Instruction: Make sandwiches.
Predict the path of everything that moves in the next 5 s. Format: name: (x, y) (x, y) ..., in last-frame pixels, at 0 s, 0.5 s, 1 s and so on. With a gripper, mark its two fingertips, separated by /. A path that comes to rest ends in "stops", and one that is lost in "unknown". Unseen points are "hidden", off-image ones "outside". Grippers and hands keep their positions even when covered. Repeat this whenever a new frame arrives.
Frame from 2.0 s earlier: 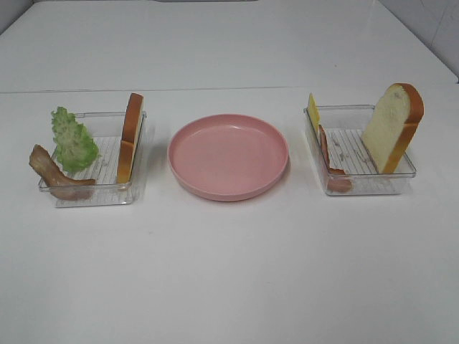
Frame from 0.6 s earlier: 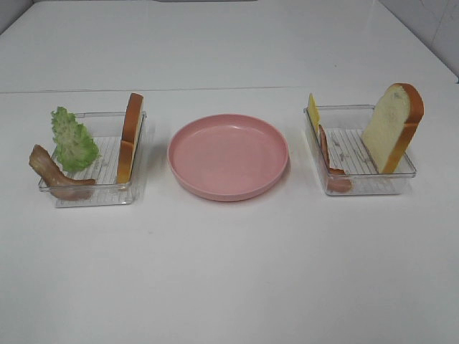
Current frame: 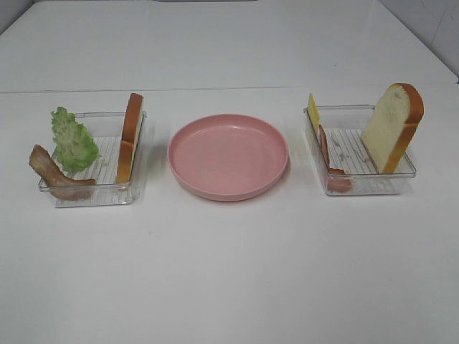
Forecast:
left gripper: outside outside outside outside outside outside (31, 63)/(90, 54) (55, 74)/(118, 80) (88, 91)/(145, 95) (101, 107)/(150, 110) (111, 123)/(151, 126)

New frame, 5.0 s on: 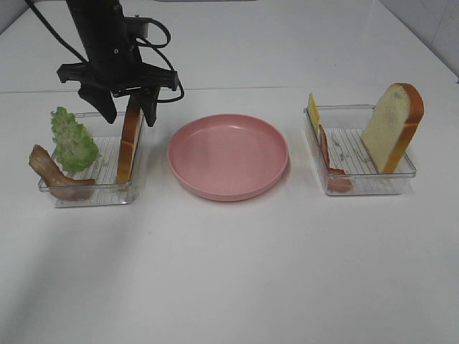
white bread slice: (130, 139) (127, 132) (131, 90) (172, 78) (202, 108) (231, 140) (231, 141) (229, 148) (229, 151) (227, 158) (227, 158)
left gripper: (111, 123)/(151, 126) (117, 111)/(135, 115) (116, 64)/(136, 67) (150, 58)/(169, 56) (181, 90)/(196, 86) (211, 125)/(224, 119) (212, 126)/(228, 117) (202, 132)/(231, 123) (198, 130)/(227, 133) (177, 98)/(226, 109) (130, 61)/(182, 67)

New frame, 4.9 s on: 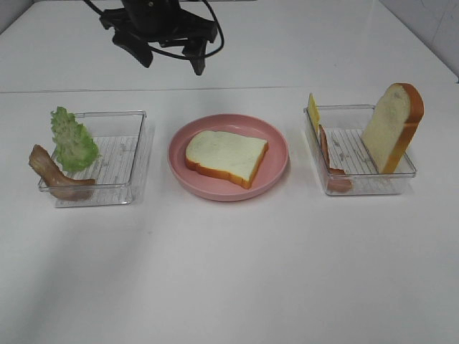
green lettuce leaf: (73, 141) (73, 141) (73, 141) (73, 141) (73, 141) (74, 142) (73, 140) (102, 91) (188, 53) (203, 85) (218, 118)
left gripper: (147, 67)/(199, 75) (82, 45)/(137, 45) (35, 75)/(91, 75) (24, 105)/(78, 105) (37, 126)/(81, 126) (53, 134)/(72, 134) (57, 132)/(65, 133) (90, 83)/(98, 85) (175, 49)/(182, 46) (190, 81)/(197, 78) (204, 113)/(211, 110)

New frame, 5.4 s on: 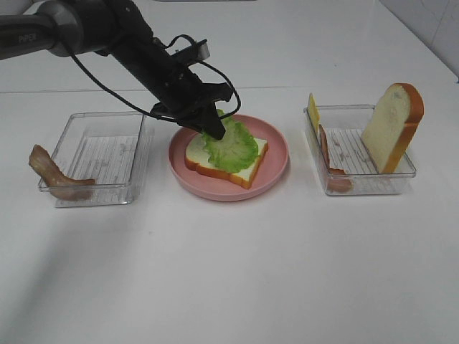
left gripper: (216, 138)/(222, 135) (185, 130)/(224, 129) (150, 104)/(190, 105) (103, 61)/(147, 66) (23, 70)/(70, 79) (0, 113)/(42, 119) (1, 145)/(50, 148) (11, 161)/(56, 164) (22, 166)/(52, 168) (30, 167)/(47, 168) (39, 162)/(50, 164)

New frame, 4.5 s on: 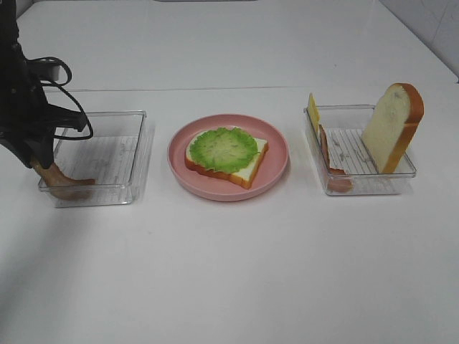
brown bacon strip: (57, 177) (62, 175) (76, 146) (123, 86) (200, 77) (246, 109) (248, 122) (234, 128) (224, 139) (219, 145) (217, 146)
left gripper: (30, 167)/(47, 168) (39, 162)/(50, 164) (61, 134)/(68, 133) (113, 76)/(120, 73) (190, 68)/(196, 62) (239, 100)/(245, 94) (236, 116)/(241, 111) (211, 127)/(216, 121) (195, 137)/(205, 132) (186, 131)/(209, 122) (159, 104)/(199, 92)

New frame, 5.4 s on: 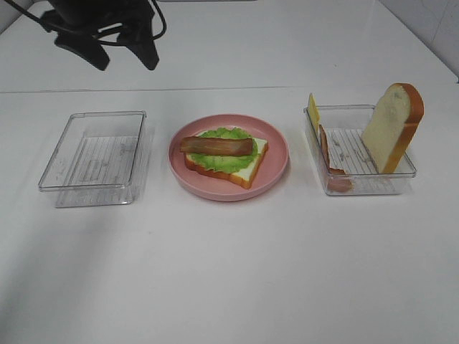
left gripper: (104, 69)/(153, 69) (32, 39)/(82, 44) outside outside outside outside outside outside outside outside outside
right gripper: outside outside outside outside outside outside outside (360, 71)/(411, 86) (317, 112)/(362, 117) (316, 126)/(351, 129) (313, 132)/(344, 135)

